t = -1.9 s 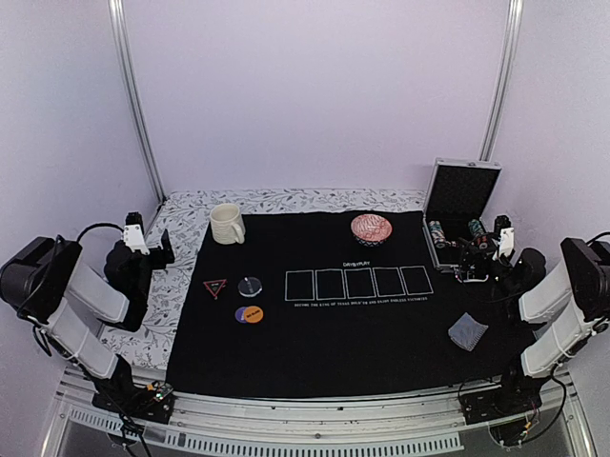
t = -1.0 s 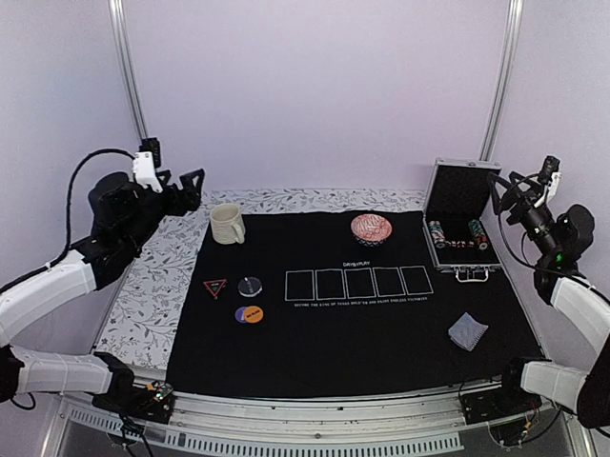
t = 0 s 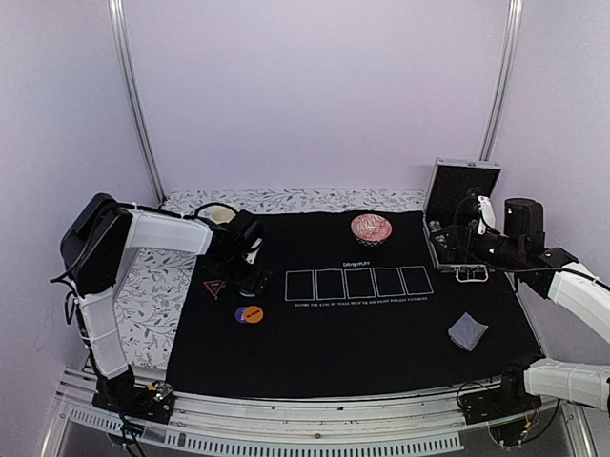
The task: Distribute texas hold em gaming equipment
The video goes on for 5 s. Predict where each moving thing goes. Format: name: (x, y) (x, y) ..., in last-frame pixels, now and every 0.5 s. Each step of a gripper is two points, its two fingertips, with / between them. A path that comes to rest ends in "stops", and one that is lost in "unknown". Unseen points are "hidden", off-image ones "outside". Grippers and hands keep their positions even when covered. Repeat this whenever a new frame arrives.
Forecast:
clear round dealer button: (250, 287) (248, 286) (252, 289) hidden hidden (370, 364) stops
left gripper: (260, 292)/(239, 288) (256, 291)/(237, 288) (261, 293)/(242, 289) (325, 334)/(307, 333) (368, 362)/(352, 361) (301, 317)/(285, 311) (246, 315)/(233, 306) (257, 321)/(240, 312) (261, 323)/(244, 315) stops
right gripper: (432, 238)/(438, 231) (431, 241)/(438, 234) (430, 234)/(437, 228) (433, 228)/(440, 221) (435, 222)/(442, 215) (431, 221)/(438, 214) (428, 222)/(435, 215) (427, 224)/(434, 217) (427, 226)/(433, 218) (425, 229)/(432, 222) (424, 232)/(432, 224)

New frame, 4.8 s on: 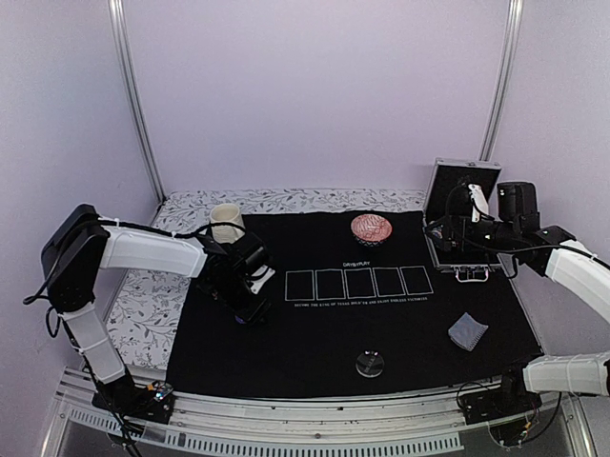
orange big blind button: hidden hidden hidden hidden hidden hidden (284, 327) (299, 334) (308, 338) stops
left gripper: (257, 322)/(243, 315) (263, 328)/(249, 321) (270, 334)/(254, 327) (275, 335)/(260, 329) (278, 335)/(263, 330) (278, 334)/(263, 328) (278, 320)/(264, 314) (276, 287)/(265, 282) (267, 269)/(256, 264) (244, 274)/(233, 269) (229, 277)/(217, 272)
right gripper: (424, 231)/(432, 224) (424, 232)/(432, 224) (424, 232)/(432, 225) (424, 233)/(432, 225) (424, 233)/(432, 226) (424, 233)/(432, 226) (424, 228)/(431, 220) (423, 215)/(430, 208) (399, 233)/(409, 225) (337, 301)/(355, 289) (294, 349)/(317, 334)

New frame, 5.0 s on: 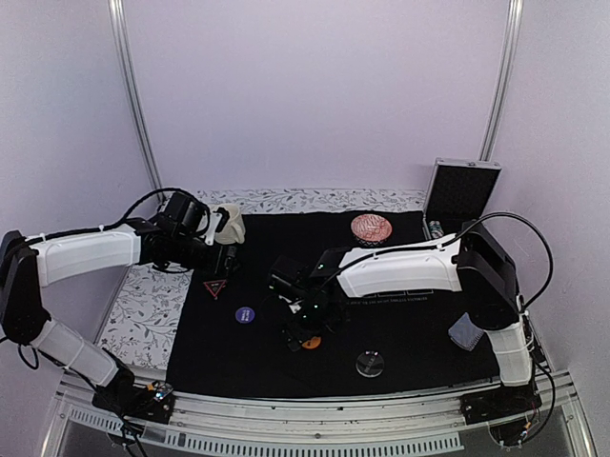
orange big blind button: (310, 340) (310, 339) (313, 339) (316, 338) (316, 338) (327, 335) (352, 328) (405, 313) (442, 301) (448, 301) (448, 301)
left gripper: (229, 277)/(217, 272) (230, 278)/(218, 272) (230, 277)/(217, 272) (225, 275)/(213, 270) (223, 273)/(211, 268) (222, 273)/(210, 269) (221, 274)/(210, 271) (220, 276)/(208, 272) (222, 284)/(210, 280) (233, 309)/(219, 305) (247, 324)/(233, 320)
right gripper: (294, 349)/(317, 334) (299, 346)/(321, 334) (314, 339)/(334, 329) (323, 330)/(342, 321) (310, 338)/(331, 327) (319, 343)/(339, 331) (344, 332)/(362, 323) (398, 314)/(416, 308) (434, 298)/(452, 295) (439, 298)/(461, 294) (434, 291)/(465, 289)

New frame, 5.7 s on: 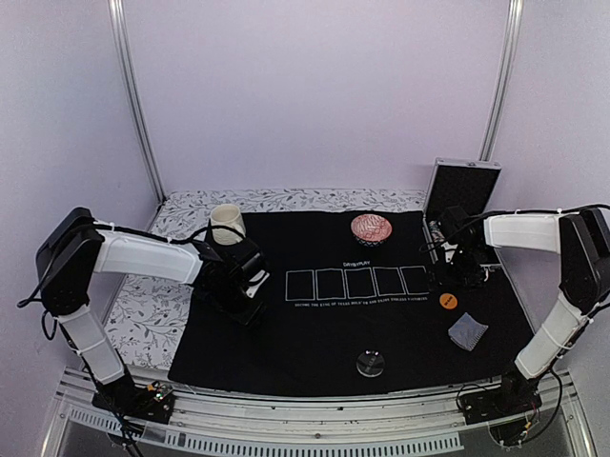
left gripper: (254, 323)/(240, 317) (252, 321)/(239, 315) (252, 323)/(238, 317) (258, 326)/(246, 321) (264, 327)/(251, 322) (259, 250)/(248, 243) (252, 204)/(243, 196) (242, 203)/(232, 197) (239, 205)/(230, 200) stops
right gripper: (433, 288)/(467, 286) (433, 288)/(467, 286) (433, 288)/(467, 285) (434, 285)/(467, 282) (436, 261)/(462, 262) (445, 234)/(461, 236) (450, 216)/(460, 220) (438, 245)/(446, 238) (436, 248)/(442, 236) stops

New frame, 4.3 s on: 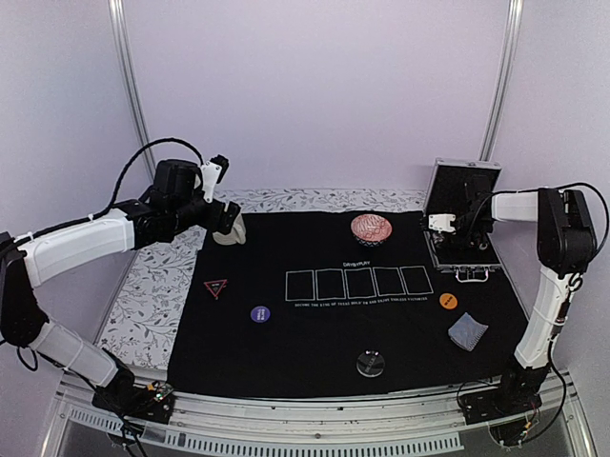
small stack of poker chips: (438, 239) (438, 239) (438, 239) (438, 240) (437, 239) (436, 236) (435, 233) (434, 227) (418, 246) (388, 282) (358, 319)
left gripper: (239, 208)/(230, 203) (239, 208)/(230, 203) (240, 210)/(230, 204) (241, 210)/(231, 205) (242, 210)/(232, 205) (242, 211)/(233, 205) (242, 211)/(233, 205) (243, 211)/(234, 204) (248, 227)/(240, 211) (256, 260)/(253, 224) (265, 292)/(265, 237)
right gripper: (436, 248)/(439, 236) (436, 247)/(438, 235) (436, 247)/(437, 235) (437, 248)/(437, 237) (437, 246)/(436, 234) (436, 242)/(434, 231) (436, 240)/(434, 228) (435, 232)/(432, 221) (417, 249)/(413, 238) (389, 286)/(383, 274) (361, 322)/(353, 310)

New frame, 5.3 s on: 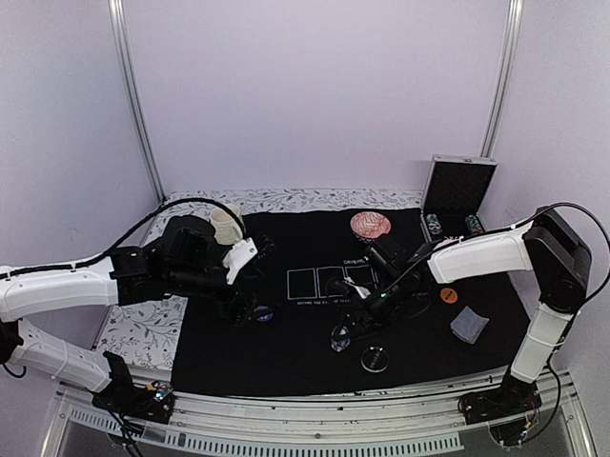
small stack of poker chips: (340, 340) (340, 341) (337, 339) (309, 332) (279, 332) (279, 332) (280, 333) stops
left gripper: (270, 311)/(273, 245) (269, 313)/(274, 248) (267, 313)/(272, 253) (263, 309)/(258, 246) (252, 290)/(232, 232) (253, 307)/(233, 250) (255, 322)/(237, 264) (259, 334)/(247, 274) (260, 335)/(249, 273) (261, 341)/(252, 279) (256, 338)/(252, 280)
right gripper: (345, 344)/(336, 331) (345, 344)/(337, 332) (342, 342)/(333, 331) (315, 335)/(305, 324) (285, 334)/(275, 324) (285, 334)/(275, 324) (286, 334)/(276, 324) (290, 335)/(279, 325) (292, 333)/(281, 324) (300, 320)/(284, 309) (310, 268)/(301, 261)

